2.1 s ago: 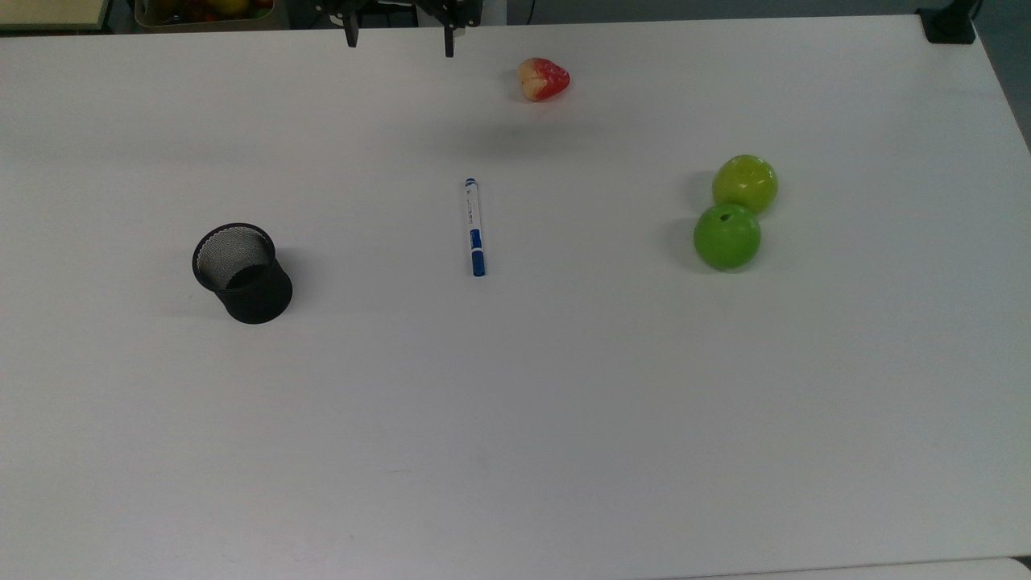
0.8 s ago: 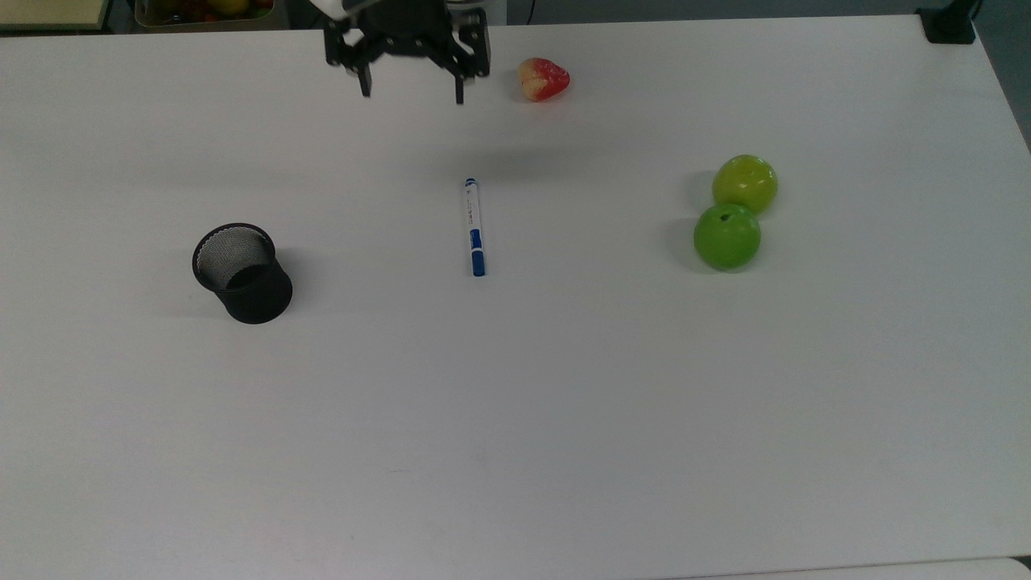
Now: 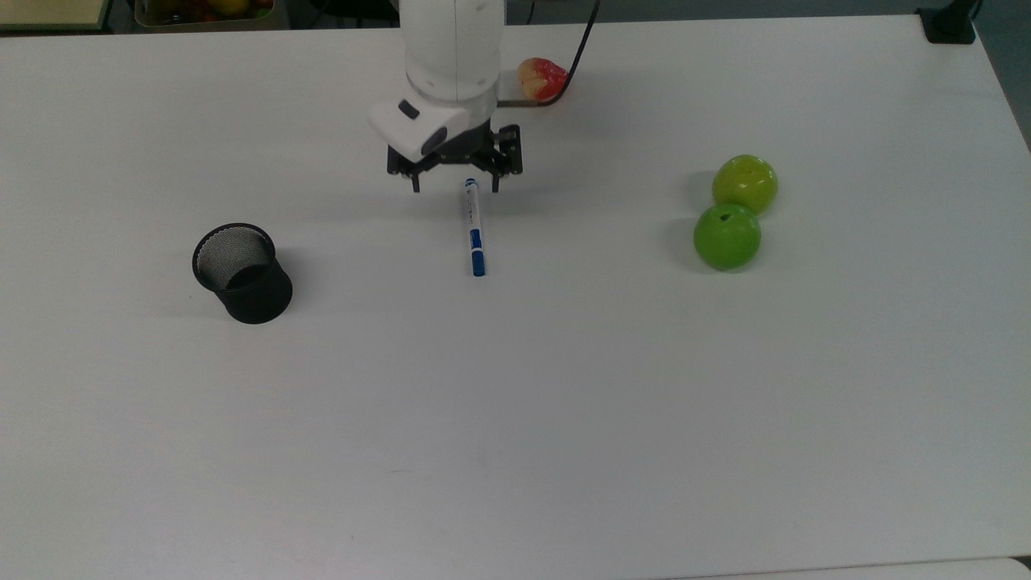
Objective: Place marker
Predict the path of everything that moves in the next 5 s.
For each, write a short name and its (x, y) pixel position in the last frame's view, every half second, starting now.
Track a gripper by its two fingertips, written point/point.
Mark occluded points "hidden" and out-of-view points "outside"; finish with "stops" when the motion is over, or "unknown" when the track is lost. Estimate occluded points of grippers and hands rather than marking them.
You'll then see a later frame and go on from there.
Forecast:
white marker with blue cap: (475, 227) (475, 227) (475, 227) (475, 227) (474, 227) (471, 217) (461, 183) (436, 104) (391, 101) (294, 106) (226, 124)
gripper: (420, 189)/(492, 189) (435, 225)/(503, 225) (436, 239)/(500, 239) (453, 249)/(496, 248) (468, 250)/(482, 250) (468, 250)/(481, 250) (454, 205)/(467, 206) (424, 123)/(440, 125) (394, 116)/(410, 118) (268, 122)/(284, 125) (206, 141)/(222, 144)

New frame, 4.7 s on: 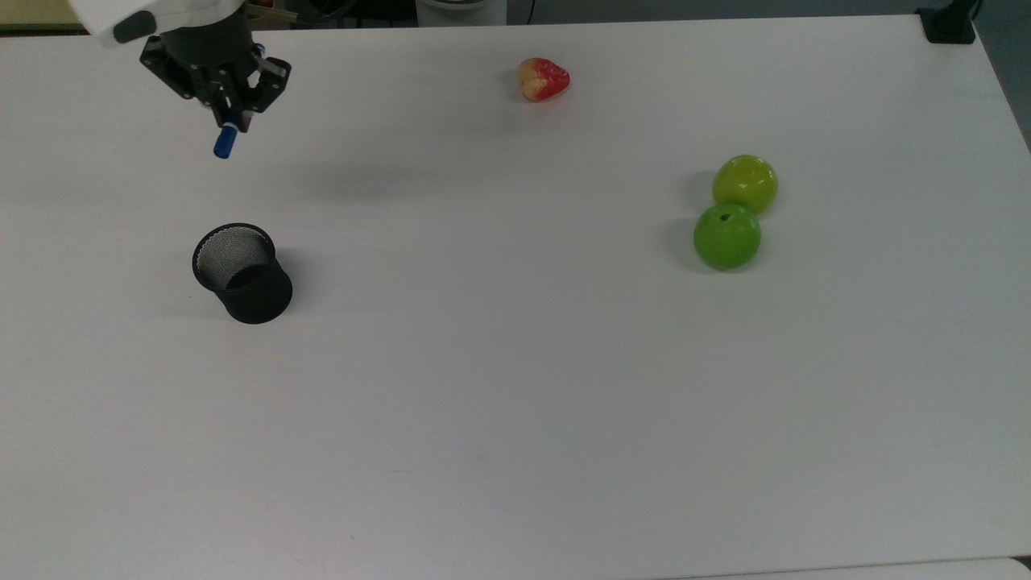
white marker with blue cap: (243, 108) (212, 140) (193, 187) (197, 227) (208, 262) (221, 277) (229, 277) stops
gripper: (230, 124)/(246, 127) (188, 159)/(204, 163) (169, 207)/(185, 211) (172, 245)/(187, 250) (184, 287)/(198, 292) (195, 298)/(209, 302) (204, 298)/(218, 302) (188, 290)/(234, 304) (175, 278)/(248, 301) (167, 264)/(244, 287) (252, 224)/(337, 241)

